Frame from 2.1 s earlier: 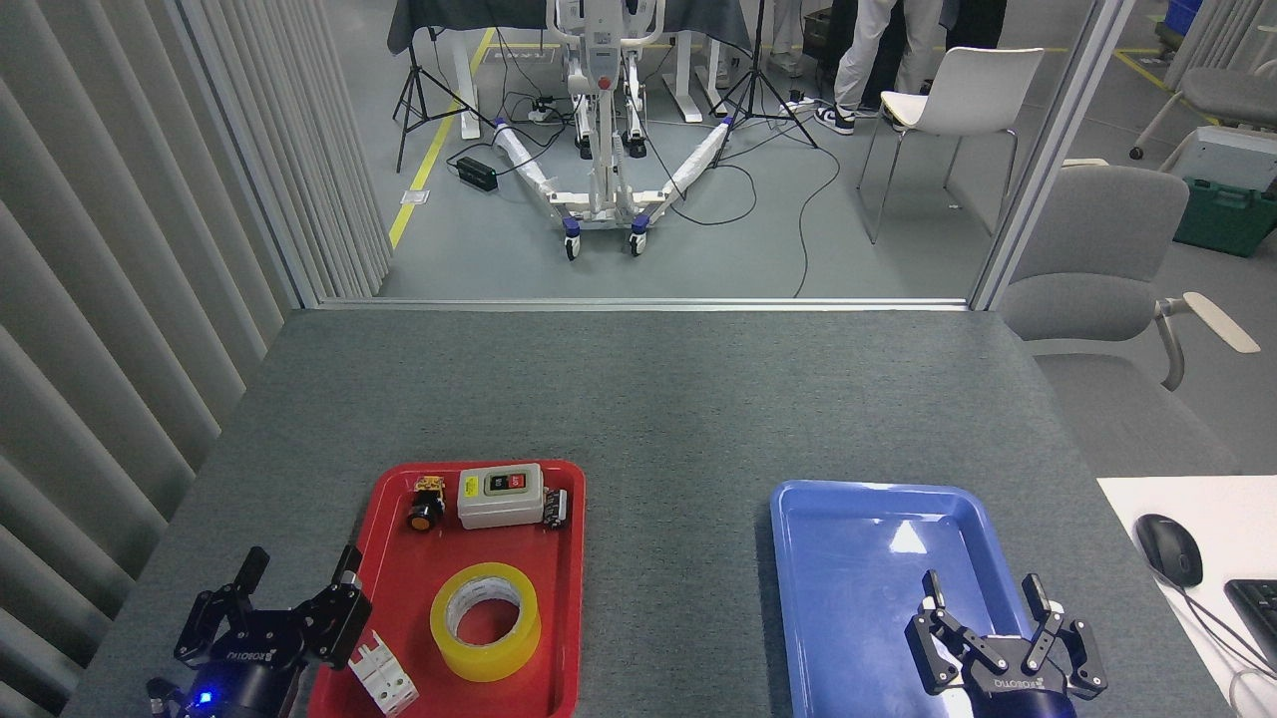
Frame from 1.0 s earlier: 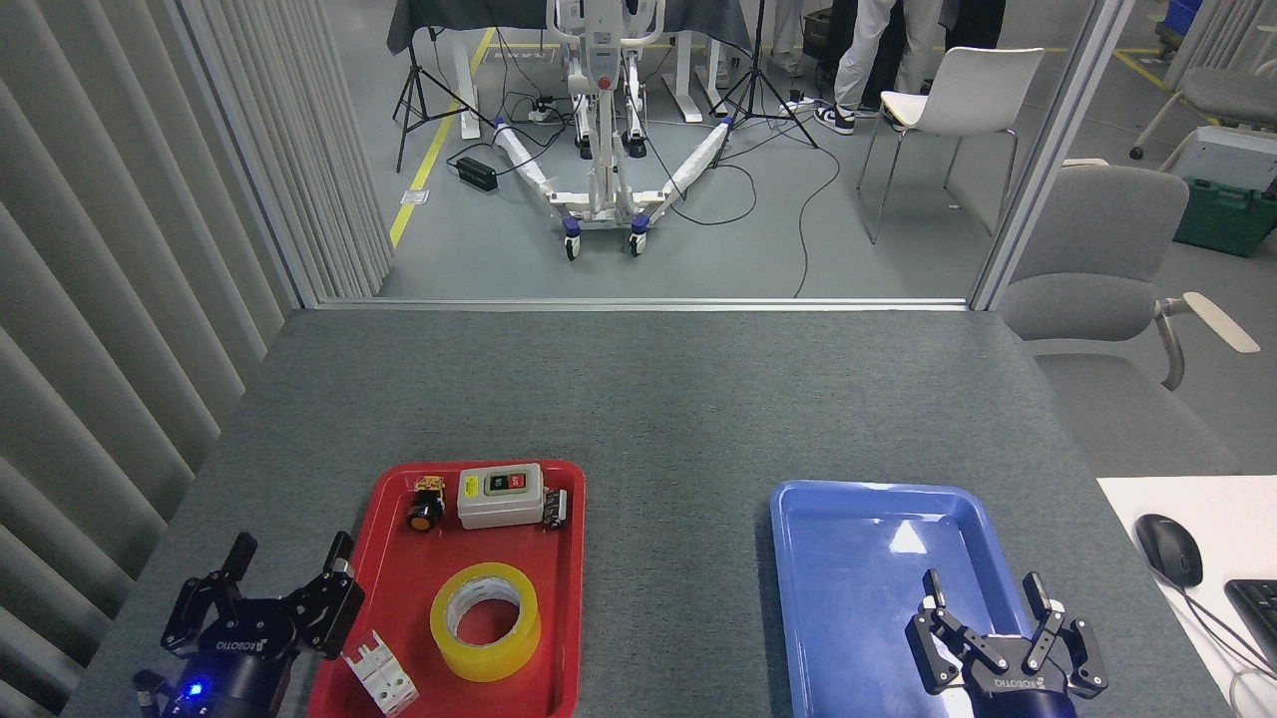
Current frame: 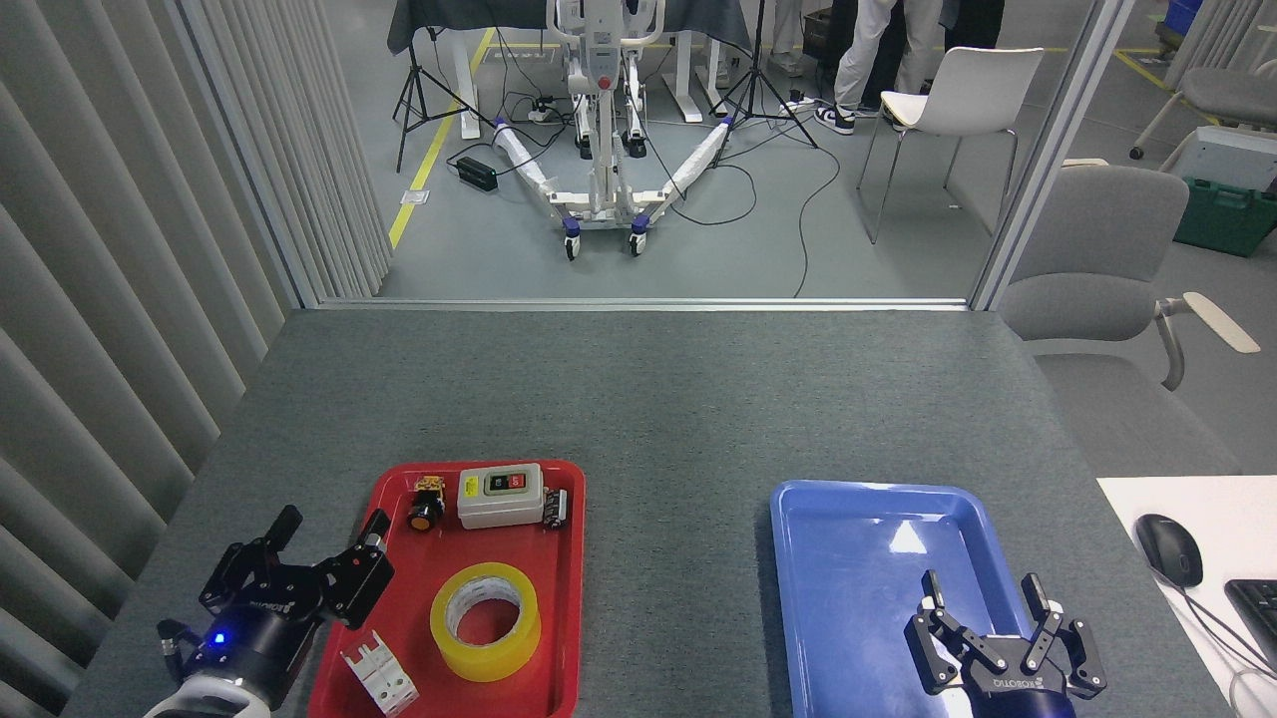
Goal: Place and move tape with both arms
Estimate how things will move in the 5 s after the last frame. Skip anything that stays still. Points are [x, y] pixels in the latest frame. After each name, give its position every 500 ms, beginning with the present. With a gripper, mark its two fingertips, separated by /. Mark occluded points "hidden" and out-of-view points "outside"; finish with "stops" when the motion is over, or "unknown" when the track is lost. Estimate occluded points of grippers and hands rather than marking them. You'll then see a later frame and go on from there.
yellow tape roll: [485, 620] [485, 620] [485, 620] [485, 620] [488, 616] [538, 578] [673, 545] [768, 560] [785, 572] [791, 578] [795, 582]
robot's left gripper: [302, 508]/[384, 512] [407, 522]/[473, 539] [438, 539]/[499, 567] [408, 575]/[469, 603] [444, 609]/[455, 615] [501, 562]/[501, 562] [738, 504]/[738, 504] [795, 545]/[795, 545] [787, 561]/[787, 561] [795, 567]/[795, 567] [799, 569]/[799, 569]
robot's right gripper: [1025, 577]/[931, 575] [1026, 577]/[931, 575] [1031, 577]/[936, 574] [1032, 577]/[937, 574] [1038, 581]/[942, 576] [1033, 586]/[937, 581] [1022, 580]/[928, 579] [991, 573]/[905, 592] [1009, 590]/[936, 639] [969, 591]/[902, 649] [942, 616]/[878, 686]

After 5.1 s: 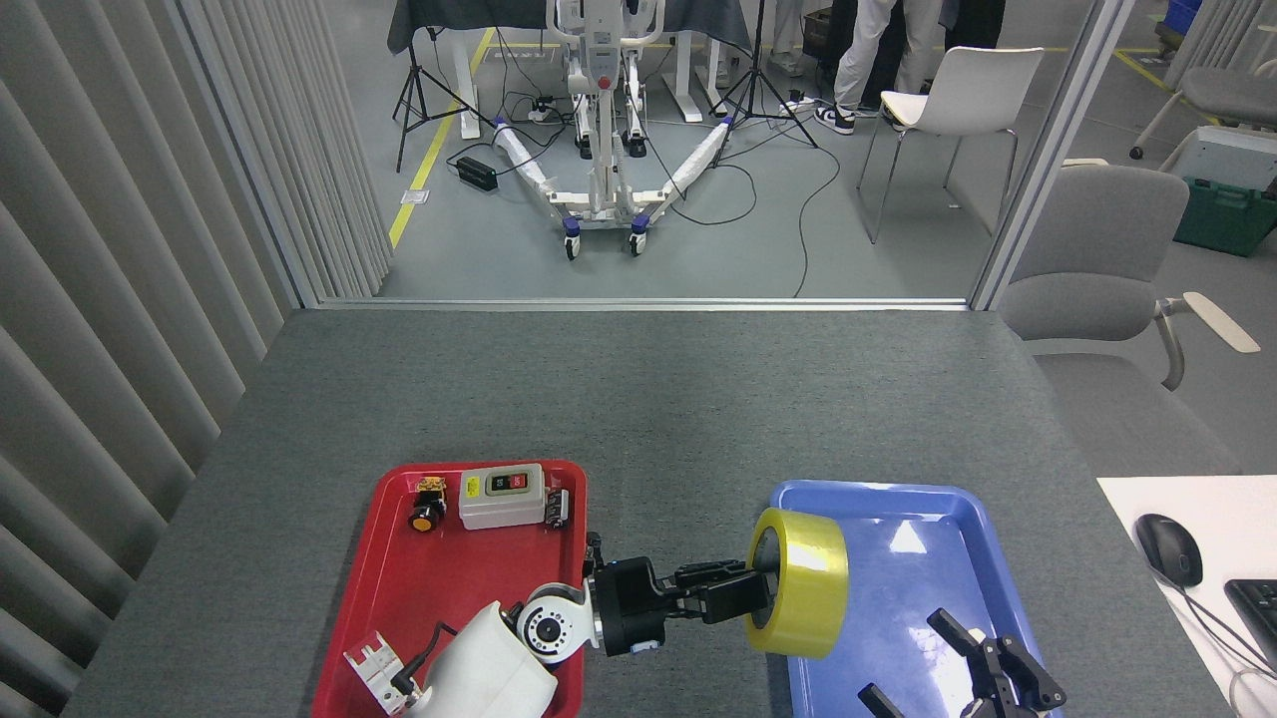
yellow tape roll: [796, 582] [810, 604] [822, 614] [856, 613] [895, 610] [923, 587] [939, 568] [921, 602] [911, 627] [896, 627] [878, 621]
robot's left gripper: [801, 570]/[801, 570] [814, 591]/[814, 591] [823, 606]/[823, 606] [797, 604]/[821, 624] [613, 502]/[632, 505] [316, 508]/[388, 510] [261, 531]/[352, 524] [279, 515]/[369, 514] [289, 516]/[377, 517] [305, 512]/[389, 515] [306, 509]/[390, 512]
robot's right gripper: [933, 617]/[870, 688] [863, 621]/[807, 700] [817, 646]/[798, 673] [843, 657]/[837, 665] [880, 649]/[878, 652] [884, 605]/[883, 605] [904, 584]/[903, 584] [886, 599]/[886, 599] [875, 616]/[875, 616] [907, 616]/[872, 605] [942, 619]/[860, 595]

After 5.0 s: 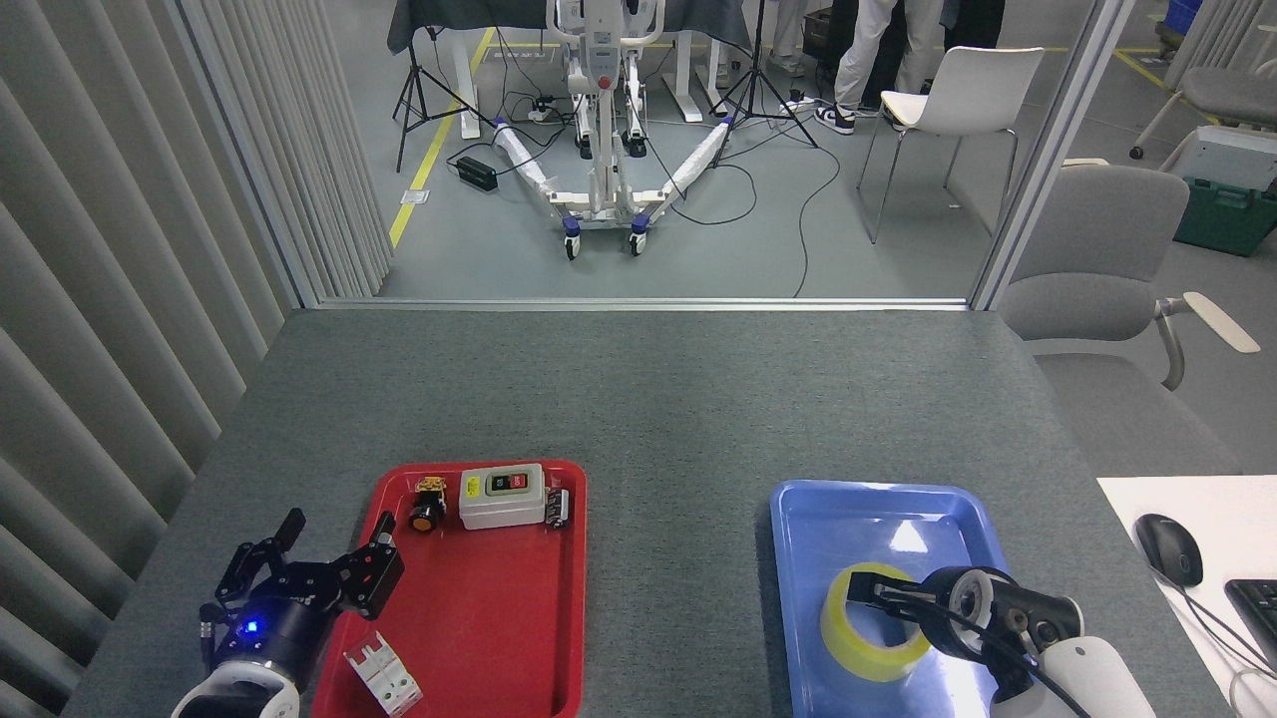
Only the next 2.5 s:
robot's left gripper: [306, 509]/[390, 512] [306, 514]/[390, 517] [310, 520]/[391, 521] [344, 516]/[421, 522] [363, 518]/[438, 525] [365, 520]/[440, 527]
robot's right gripper: [942, 619]/[860, 596] [1025, 525]/[939, 513] [1042, 541]/[951, 537] [1031, 567]/[940, 564] [1019, 573]/[928, 568] [1009, 583]/[919, 576]

